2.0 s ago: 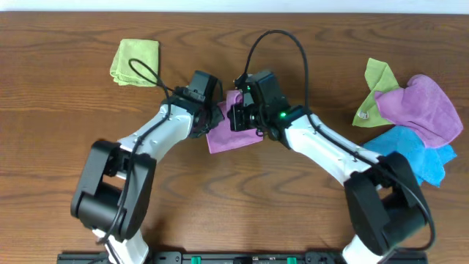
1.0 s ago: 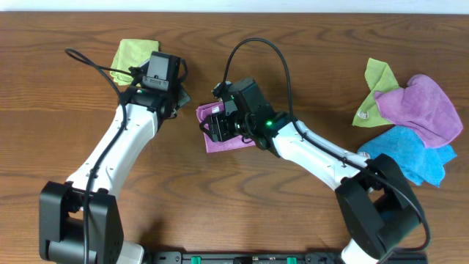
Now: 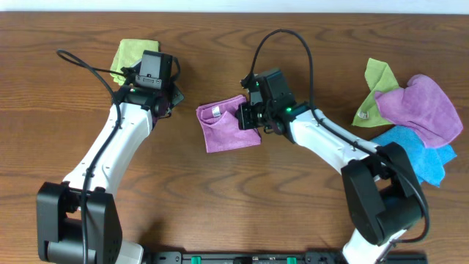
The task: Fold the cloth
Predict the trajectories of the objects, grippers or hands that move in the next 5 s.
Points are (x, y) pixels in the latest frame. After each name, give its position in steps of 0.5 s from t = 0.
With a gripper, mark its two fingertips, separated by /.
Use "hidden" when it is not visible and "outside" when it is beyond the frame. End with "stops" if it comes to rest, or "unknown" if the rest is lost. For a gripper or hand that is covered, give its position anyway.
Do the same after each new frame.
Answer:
folded purple cloth: (228, 125) (228, 125) (228, 125) (228, 125) (228, 125) (228, 125) (231, 122) (234, 115) (208, 83) (149, 34) (144, 23)
robot's left gripper: (164, 98)/(165, 97) (164, 97)/(164, 97) (157, 94)/(157, 94) (148, 106)/(174, 84) (176, 135)/(200, 112) (197, 150)/(221, 129) (213, 149)/(230, 132) (229, 142)/(230, 141) (205, 73)/(205, 72) (147, 26)/(147, 25) (144, 11)/(145, 11)
robot's right gripper: (236, 115)/(236, 115) (219, 148)/(219, 148) (213, 143)/(213, 143) (229, 119)/(258, 106) (281, 169)/(314, 155) (291, 184)/(324, 175) stops

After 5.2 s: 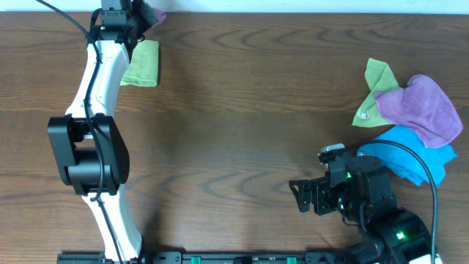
folded purple cloth: (142, 19) (138, 32) (136, 46) (137, 62) (134, 70) stops
robot's left gripper: (142, 13)/(142, 13) (134, 25)/(135, 24) (136, 49)/(136, 49) (133, 73)/(140, 70) (121, 72)/(140, 63) (104, 60)/(131, 46) (116, 61)/(133, 52) (130, 43)/(131, 43) (133, 55)/(134, 55) (122, 48)/(131, 44) (103, 67)/(137, 52)

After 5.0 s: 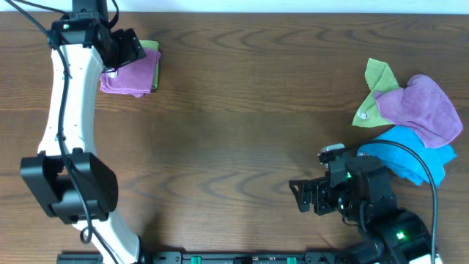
robot's left gripper: (102, 66)/(136, 52) (90, 98)/(129, 85) (75, 128)/(120, 114) (77, 155)/(121, 140) (92, 165)/(131, 152) (106, 187)/(142, 176) (111, 189)/(147, 183) (113, 192)/(150, 188) stops
robot's right gripper: (291, 184)/(324, 175) (291, 184)/(324, 175) (291, 184)/(324, 175) (291, 184)/(324, 175) (291, 184)/(324, 176) (291, 184)/(324, 176) (291, 184)/(324, 176) (291, 184)/(324, 176) (291, 184)/(324, 176) (298, 178)/(334, 172) (326, 181)/(365, 177)

